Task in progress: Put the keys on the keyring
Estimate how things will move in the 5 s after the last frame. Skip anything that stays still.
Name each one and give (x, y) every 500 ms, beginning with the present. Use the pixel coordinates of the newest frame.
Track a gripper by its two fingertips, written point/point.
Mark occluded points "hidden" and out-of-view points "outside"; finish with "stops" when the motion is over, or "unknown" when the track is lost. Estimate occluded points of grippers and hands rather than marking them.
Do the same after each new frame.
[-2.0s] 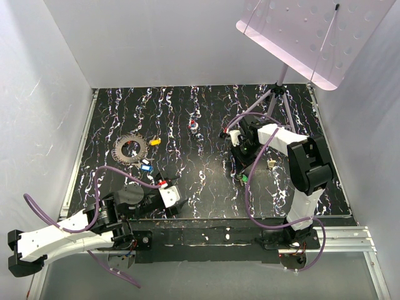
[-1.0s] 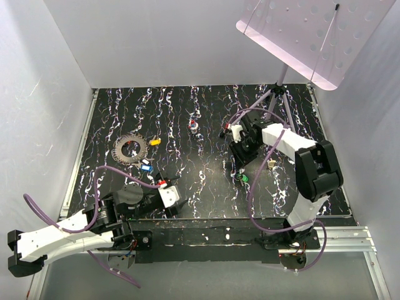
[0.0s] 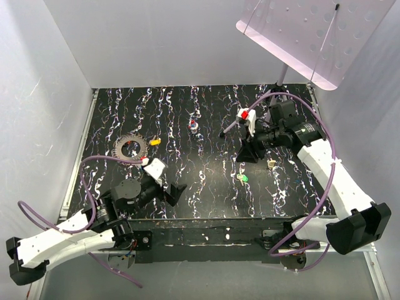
robot's left gripper: (167, 168)/(187, 184) (161, 168)/(182, 178) (156, 165)/(177, 171) (154, 159)/(174, 160) (154, 157)/(173, 158) (152, 154)/(171, 155) (149, 153)/(169, 153) (147, 152)/(167, 153) (145, 152)/(166, 152) (144, 149)/(164, 149) (141, 142)/(161, 141)
robot's right gripper: (236, 160)/(238, 154) (239, 166)/(241, 156) (239, 171)/(241, 159) stops

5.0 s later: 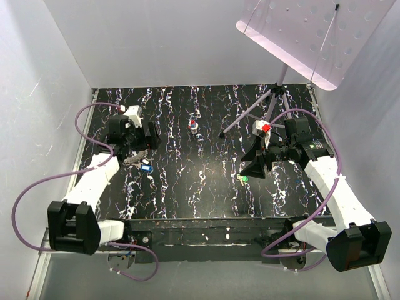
robot's left gripper: (141, 142)/(161, 141) (138, 144)/(157, 142) (123, 141)/(140, 136) (114, 149)/(127, 144) (118, 157)/(126, 154) (120, 159)/(123, 157) (121, 163)/(123, 162) stops

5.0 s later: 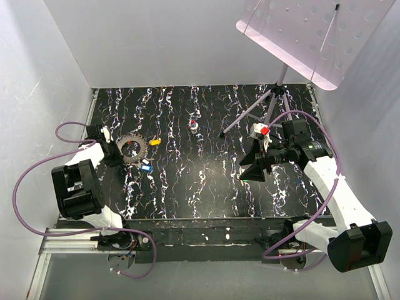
robot's left gripper: (121, 163)/(124, 162) (123, 163)/(125, 162) (123, 161)/(124, 161) (120, 154)/(121, 153) (126, 162)/(127, 162) (128, 166)/(129, 165) (129, 167)/(132, 165) (130, 167)/(132, 165) (130, 166)/(131, 164) (124, 160)/(125, 159) (115, 148)/(116, 148)

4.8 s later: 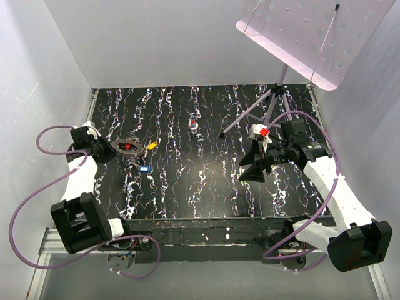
large metal keyring with coloured tags: (128, 148) (122, 156) (142, 158) (157, 161) (172, 163) (178, 167) (190, 172) (183, 180) (186, 179) (191, 178) (195, 178)
robot's left gripper: (117, 153)/(118, 152) (117, 144)/(117, 143) (131, 144)/(132, 143) (154, 147)/(155, 147) (167, 151)/(168, 151) (173, 155)/(174, 156) (182, 159)/(182, 160) (185, 165)/(186, 166) (188, 168)/(189, 169) stops
robot's right gripper: (239, 177)/(238, 164) (239, 177)/(238, 164) (238, 177)/(238, 164) (239, 179)/(238, 165) (239, 179)/(238, 165) (238, 179)/(237, 165) (236, 180)/(233, 166) (210, 174)/(206, 164) (201, 171)/(198, 163) (199, 172)/(196, 164) (198, 170)/(196, 164)

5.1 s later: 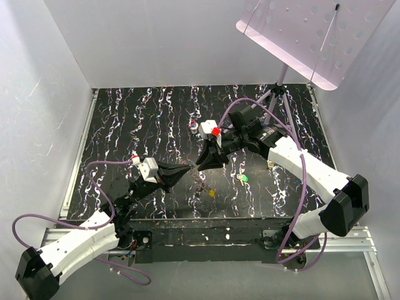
large metal keyring with coloured tags: (197, 178) (193, 179) (191, 179) (193, 182) (195, 182) (197, 184) (198, 184) stops
robot's left gripper: (190, 165)/(190, 166) (191, 164)/(192, 165) (192, 165)/(193, 166) (192, 165)/(193, 166) (172, 156)/(184, 172) (185, 166)/(196, 182) (192, 164)/(197, 172) (196, 168)/(198, 173) (197, 171)/(200, 175) (199, 173)/(200, 176) (200, 174)/(201, 176)
robot's right gripper: (197, 169)/(196, 165) (195, 170)/(194, 167) (195, 171)/(194, 168) (194, 169)/(194, 169) (200, 170)/(200, 170) (203, 174)/(203, 174) (202, 175)/(202, 175) stops

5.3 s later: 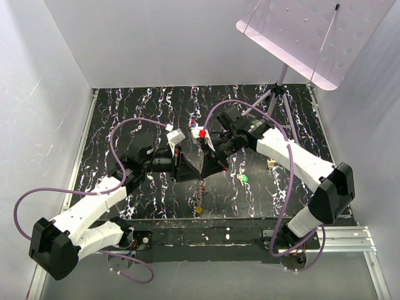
large metal keyring with coloured tags: (200, 187) (202, 188) (201, 189) (199, 190) (196, 193) (191, 192) (187, 191) (184, 190) stops
robot's left gripper: (200, 174)/(201, 176) (200, 173)/(201, 176) (200, 174)/(201, 176) (199, 175)/(200, 175) (192, 178)/(192, 179) (192, 179)/(192, 181) (186, 178)/(186, 179) stops
robot's right gripper: (201, 177)/(201, 177) (201, 177)/(201, 177) (201, 177)/(201, 177) (201, 179)/(200, 175) (219, 173)/(214, 159) (229, 181)/(225, 167) (239, 174)/(242, 167) (238, 169)/(242, 167) (238, 172)/(241, 170) stops

